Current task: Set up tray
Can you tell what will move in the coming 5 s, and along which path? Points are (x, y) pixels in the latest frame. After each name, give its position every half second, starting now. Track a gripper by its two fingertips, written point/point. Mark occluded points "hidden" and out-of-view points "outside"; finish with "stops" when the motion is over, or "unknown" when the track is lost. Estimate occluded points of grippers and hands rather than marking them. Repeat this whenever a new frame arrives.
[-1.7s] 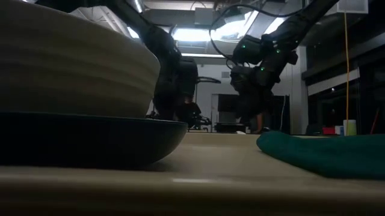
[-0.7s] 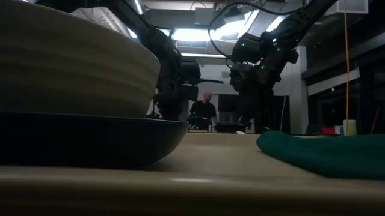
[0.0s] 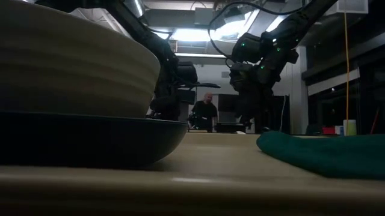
left gripper: (164, 139)/(170, 137) (164, 139)/(170, 137) (164, 139)/(170, 137) (164, 139)/(170, 137) (164, 139)/(171, 137) (165, 139)/(171, 137) (165, 139)/(172, 137) (166, 139)/(173, 137) (167, 139)/(173, 137) (170, 139)/(176, 137) (172, 139)/(178, 137)
right gripper: (241, 124)/(259, 131) (243, 127)/(259, 133) (245, 131)/(258, 135) (247, 134)/(257, 136) (247, 135)/(256, 138) (247, 137)/(255, 139) (247, 138)/(255, 140) (248, 139)/(256, 140) (250, 139)/(256, 140) stops

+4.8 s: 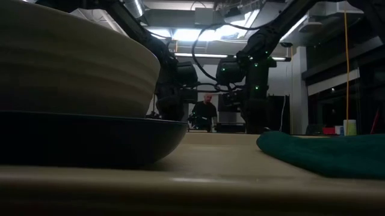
right gripper: (251, 139)/(256, 140) (253, 139)/(258, 140) (255, 138)/(259, 139) (255, 138)/(259, 139) (251, 138)/(257, 139) (250, 139)/(256, 140) (250, 139)/(256, 140) (250, 140)/(256, 141) (253, 139)/(258, 140) (256, 137)/(262, 138) (246, 129)/(260, 134)

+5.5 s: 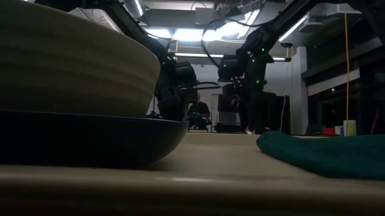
right gripper: (244, 131)/(259, 137) (245, 139)/(259, 142) (247, 139)/(258, 142) (247, 139)/(258, 142) (247, 136)/(260, 138) (249, 137)/(260, 139) (253, 139)/(259, 141) (248, 134)/(260, 136) stops

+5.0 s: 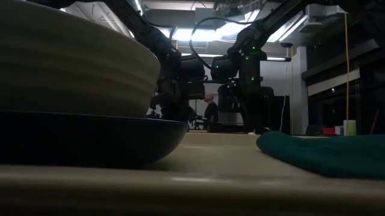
left gripper: (177, 138)/(184, 136) (177, 138)/(185, 136) (178, 138)/(185, 136) (179, 138)/(186, 136) (183, 139)/(190, 137) (189, 139)/(196, 137) stops
right gripper: (248, 133)/(260, 136) (245, 133)/(259, 136) (246, 138)/(258, 141) (252, 139)/(258, 140) (257, 138)/(262, 139) (259, 137)/(263, 138) (259, 136)/(264, 137) (259, 135)/(264, 136) (271, 134)/(276, 135) (276, 137)/(282, 139) (279, 140)/(284, 142)

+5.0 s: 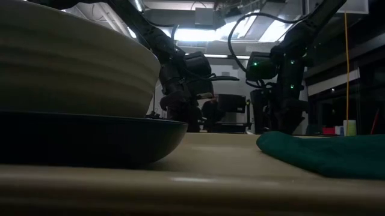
left gripper: (191, 139)/(198, 137) (191, 139)/(198, 137) (192, 139)/(198, 137) (193, 139)/(199, 137) (193, 139)/(200, 137) (194, 139)/(201, 137) (196, 139)/(202, 137) (202, 139)/(208, 137) (204, 139)/(210, 137) (206, 139)/(212, 137) (209, 139)/(215, 137)

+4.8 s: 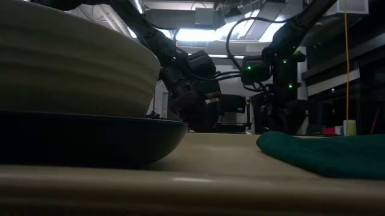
right gripper: (279, 140)/(287, 142) (283, 141)/(291, 142) (284, 141)/(291, 142) (281, 138)/(288, 140) (281, 136)/(286, 138) (289, 139)/(295, 140) (294, 140)/(300, 141) (286, 136)/(292, 137) (277, 132)/(283, 133) (283, 129)/(288, 130) (297, 133)/(301, 133)

